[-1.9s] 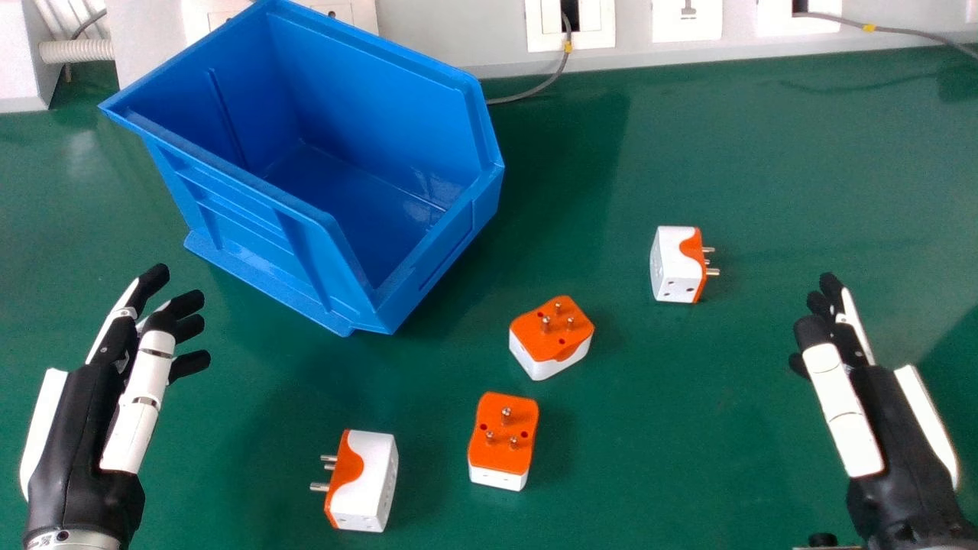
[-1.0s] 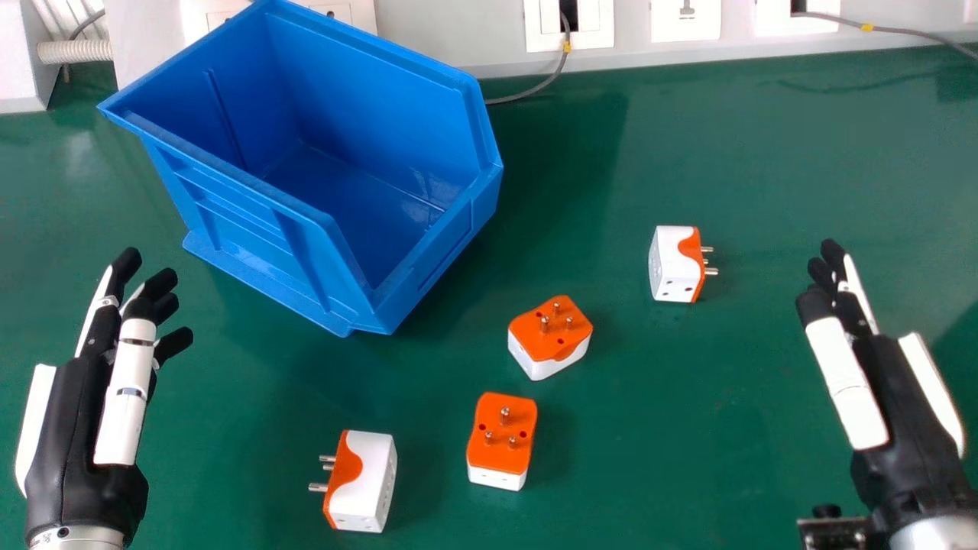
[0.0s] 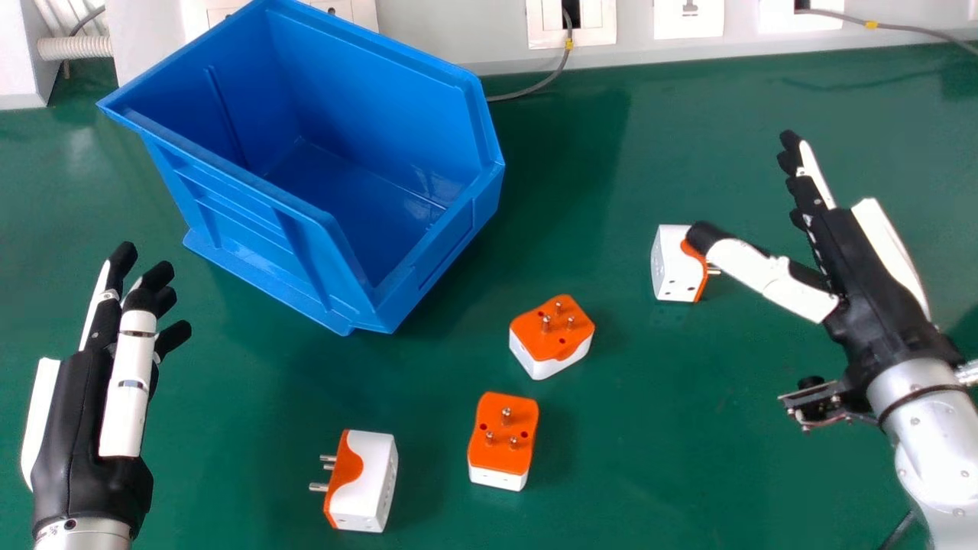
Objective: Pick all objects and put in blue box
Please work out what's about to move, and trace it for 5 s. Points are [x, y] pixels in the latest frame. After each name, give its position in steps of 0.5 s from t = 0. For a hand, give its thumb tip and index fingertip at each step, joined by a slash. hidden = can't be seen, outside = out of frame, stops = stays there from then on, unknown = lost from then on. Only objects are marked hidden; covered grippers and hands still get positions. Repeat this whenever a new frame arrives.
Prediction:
right robot hand: [692, 232]/[787, 136] [668, 273]/[770, 137] [665, 315]/[726, 159] [671, 320]/[699, 165] [670, 307]/[686, 159] [684, 313]/[681, 177] [686, 322]/[673, 200] [690, 326]/[672, 211] [696, 326]/[678, 214] stops

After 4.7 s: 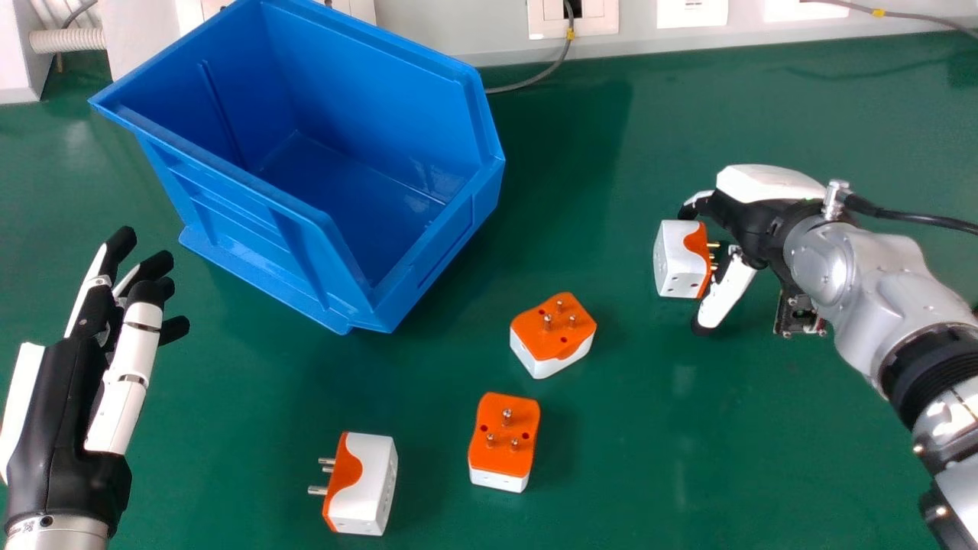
white and orange plug adapter: [682, 261] [682, 261] [682, 261] [680, 263] [675, 273] [669, 278] stops
right robot hand: [700, 325]/[683, 215] [695, 323]/[680, 215] [691, 321]/[677, 214] [688, 321]/[674, 214] [682, 323]/[670, 216] [680, 319]/[666, 212] [663, 319]/[662, 213] [650, 318]/[657, 212] [643, 318]/[654, 211] [639, 321]/[647, 210] [651, 328]/[638, 222]

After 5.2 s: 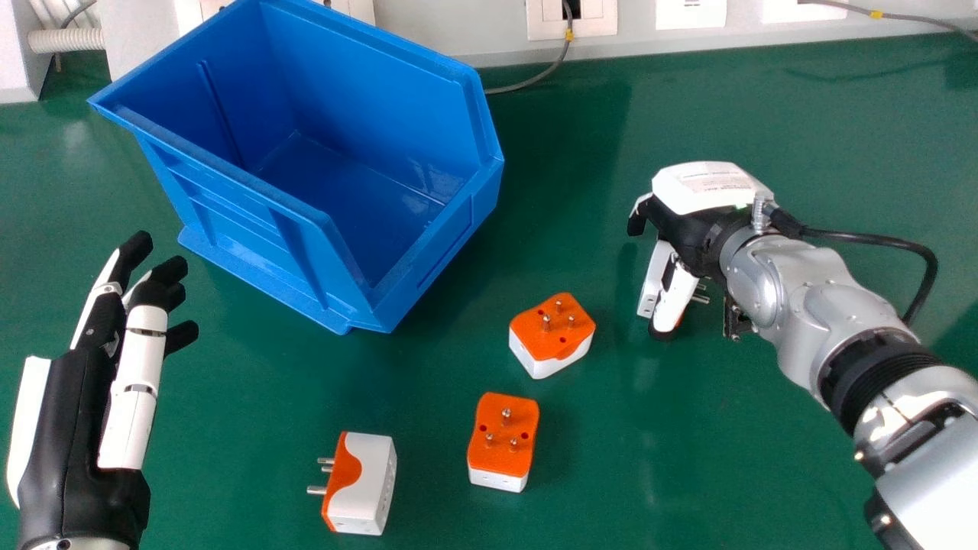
white and orange plug adapter: [668, 283] [668, 284] [663, 270] [668, 263] [662, 248] [661, 217] [649, 173] [596, 191] [529, 209] [456, 182] [395, 154]
left robot hand: [150, 287]/[144, 237] [151, 290]/[147, 241] [151, 289]/[150, 238] [151, 289]/[150, 238] [153, 284]/[152, 235] [161, 278]/[160, 232] [171, 272]/[168, 228] [182, 266]/[174, 220] [193, 264]/[182, 220] stops
right robot hand: [659, 332]/[634, 231] [660, 333]/[640, 249] [653, 318]/[639, 238] [655, 310]/[645, 233] [648, 296]/[641, 218] [645, 267]/[640, 185] [630, 226]/[628, 134] [579, 254]/[573, 150] [518, 277]/[500, 167] [447, 246]/[424, 143] [388, 215]/[362, 118]

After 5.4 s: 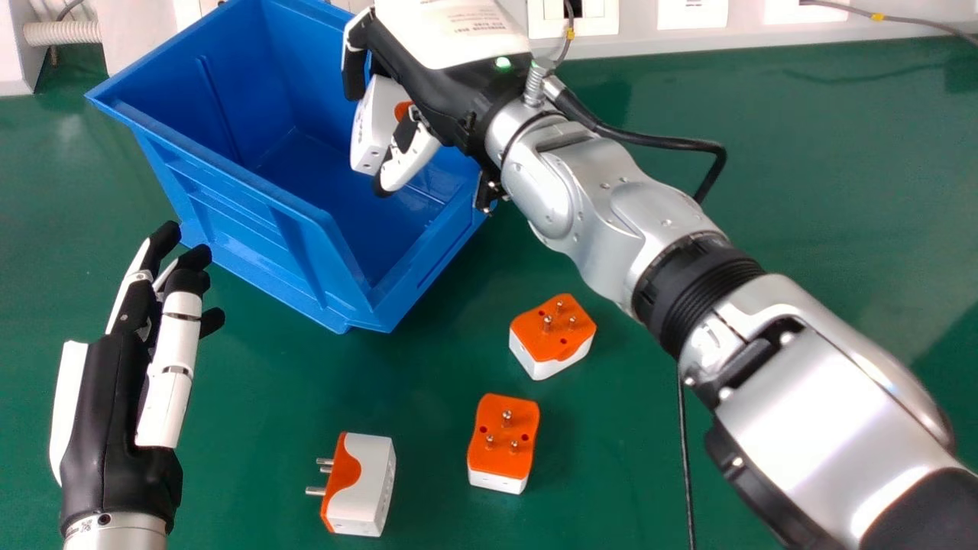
white and orange plug adapter: [384, 127] [365, 127] [356, 139] [363, 146] [381, 169] [311, 164] [290, 159] stops
left robot hand: [186, 275]/[171, 228] [179, 302]/[164, 251] [174, 320]/[156, 266] [171, 334]/[151, 277] [171, 337]/[152, 278] [173, 332]/[153, 271] [183, 317]/[162, 261] [195, 298]/[173, 248] [200, 288]/[178, 241] [193, 291]/[174, 244] [188, 294]/[168, 245]
right robot hand: [382, 188]/[353, 95] [363, 188]/[336, 93] [354, 200]/[325, 105] [361, 206]/[331, 114] [370, 209]/[340, 114] [381, 207]/[331, 60] [398, 204]/[343, 31] [412, 180]/[381, 10] [457, 161]/[473, 0] [550, 219]/[596, 12] [585, 307]/[650, 98]

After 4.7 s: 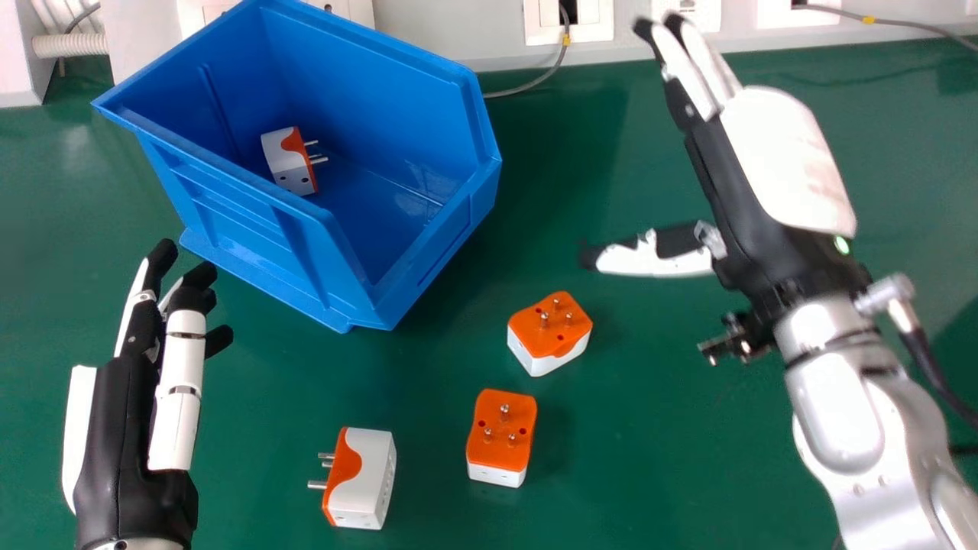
left robot hand: [188, 293]/[168, 246] [188, 295]/[168, 244] [187, 292]/[171, 243] [187, 290]/[174, 241] [193, 285]/[179, 236] [196, 280]/[183, 233] [194, 277]/[181, 230] [198, 275]/[184, 229] [201, 271]/[189, 226] stops
right robot hand: [585, 258]/[639, 24] [585, 339]/[657, 147] [579, 377]/[624, 202] [572, 402]/[597, 245] [563, 386]/[590, 245] [549, 376]/[583, 249] [552, 387]/[574, 260] [556, 396]/[563, 268] [552, 396]/[548, 267] [549, 394]/[535, 268] [549, 393]/[524, 271]

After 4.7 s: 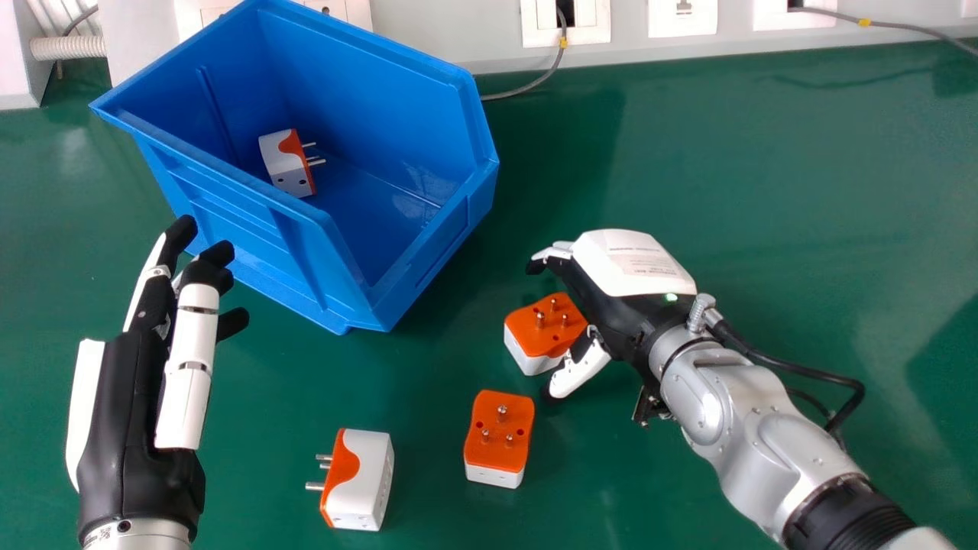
white and orange plug adapter: [546, 335] [547, 335] [548, 335] [550, 334] [554, 333] [558, 335] [559, 335] [561, 336] [588, 322] [598, 317] [602, 323]
left robot hand: [202, 267]/[188, 222] [204, 265]/[191, 221] [207, 263]/[195, 220] [201, 260]/[190, 219] [193, 259]/[183, 216] [188, 257]/[182, 214] [185, 254]/[182, 209] [182, 247]/[179, 203] [187, 242]/[185, 199] stops
right robot hand: [549, 393]/[530, 269] [550, 393]/[521, 273] [551, 393]/[511, 277] [555, 392]/[509, 284] [564, 389]/[518, 290] [575, 385]/[530, 290] [585, 377]/[541, 299] [597, 367]/[559, 298] [623, 353]/[589, 285] [634, 349]/[602, 282] [639, 353]/[604, 286]

